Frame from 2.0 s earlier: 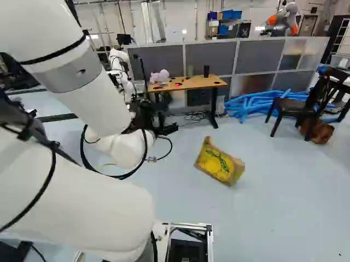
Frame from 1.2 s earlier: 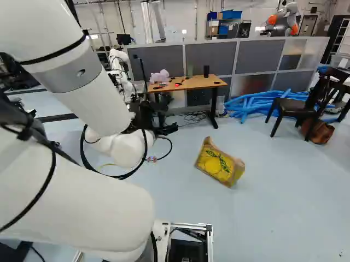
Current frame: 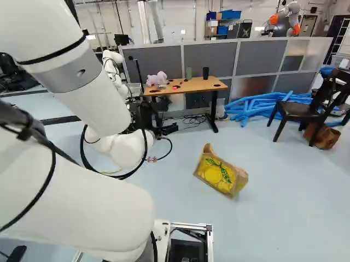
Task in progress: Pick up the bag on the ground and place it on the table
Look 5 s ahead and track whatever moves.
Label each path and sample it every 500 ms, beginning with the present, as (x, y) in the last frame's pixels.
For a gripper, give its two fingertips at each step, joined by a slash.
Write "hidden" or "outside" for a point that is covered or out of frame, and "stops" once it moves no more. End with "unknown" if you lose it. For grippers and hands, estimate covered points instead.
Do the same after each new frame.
burlap tote bag with lemon print: (220, 172) (212, 174) (203, 176) (192, 179) (183, 184) (181, 191) (180, 197) stops
black robot gripper with orange tips: (176, 126)/(137, 114) (176, 126)/(137, 114) (176, 126)/(137, 114) (176, 126)/(137, 114) (176, 126)/(137, 114) (176, 126)/(137, 114) (176, 126)/(137, 114) (177, 126)/(138, 115) (178, 127)/(140, 116) (178, 128)/(141, 117) (178, 135)/(142, 124)

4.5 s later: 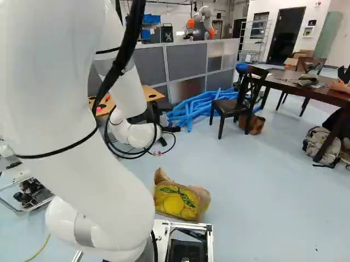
black robot gripper with orange tips: (178, 128)/(141, 117) (178, 135)/(142, 124) (179, 142)/(144, 130) (179, 149)/(145, 137) (179, 157)/(146, 144) (179, 163)/(147, 150) (178, 169)/(148, 155) (177, 175)/(149, 161) (175, 182)/(151, 166) (173, 187)/(153, 171) (171, 192)/(155, 175)

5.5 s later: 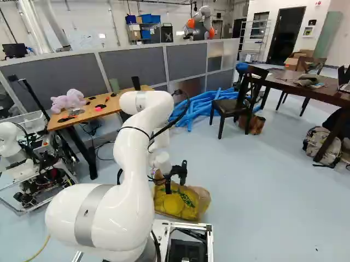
burlap tote bag with lemon print: (180, 199) (180, 199) (180, 199) (180, 199) (180, 199) (180, 196) (180, 193) (179, 189) (179, 186) (179, 183) (179, 181)
black robot gripper with orange tips: (168, 195)/(159, 177) (169, 198)/(160, 180) (170, 200)/(162, 183) (170, 197)/(165, 186) (171, 192)/(169, 189) (171, 191)/(170, 188) (171, 188)/(170, 186) (171, 185)/(169, 183) (170, 182)/(169, 180) (170, 179)/(168, 176) (170, 176)/(168, 174)

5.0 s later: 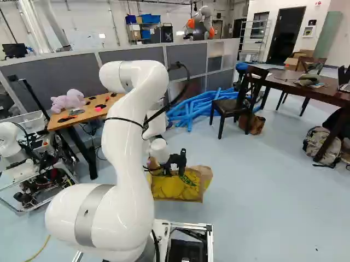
burlap tote bag with lemon print: (179, 181) (179, 180) (181, 173) (183, 166) (183, 161) (182, 158) (180, 157) (180, 157) (180, 157) (180, 150) (180, 142)
black robot gripper with orange tips: (170, 176)/(168, 174) (170, 175)/(168, 172) (172, 167)/(170, 165) (173, 161)/(172, 158) (173, 155)/(171, 153) (172, 152)/(171, 150) (171, 151)/(170, 149) (170, 151)/(169, 148) (170, 150)/(169, 148) (170, 145)/(169, 142) (170, 138)/(170, 135)

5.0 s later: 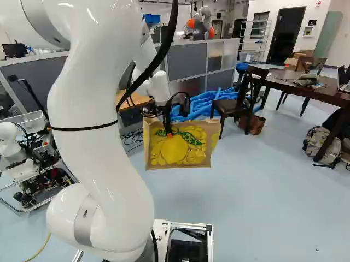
burlap tote bag with lemon print: (180, 142) (180, 138) (180, 133) (181, 127) (182, 121) (183, 115) (183, 110) (183, 103) (181, 96) (177, 89) (175, 83)
black robot gripper with orange tips: (170, 138)/(170, 135) (170, 132)/(169, 130) (170, 127)/(169, 125) (170, 121)/(169, 119) (170, 116)/(169, 114) (171, 110)/(170, 108) (171, 104)/(170, 102) (171, 98)/(170, 96) (168, 91)/(167, 89) (164, 85)/(163, 82) (161, 79)/(160, 76)

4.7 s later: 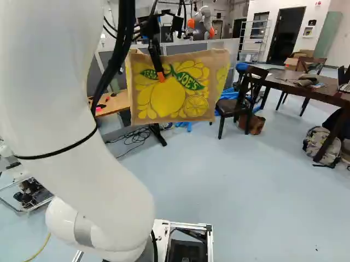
burlap tote bag with lemon print: (176, 86) (174, 82) (174, 78) (174, 76) stops
black robot gripper with orange tips: (162, 82)/(162, 80) (159, 76)/(159, 74) (158, 73)/(157, 71) (158, 71)/(157, 69) stops

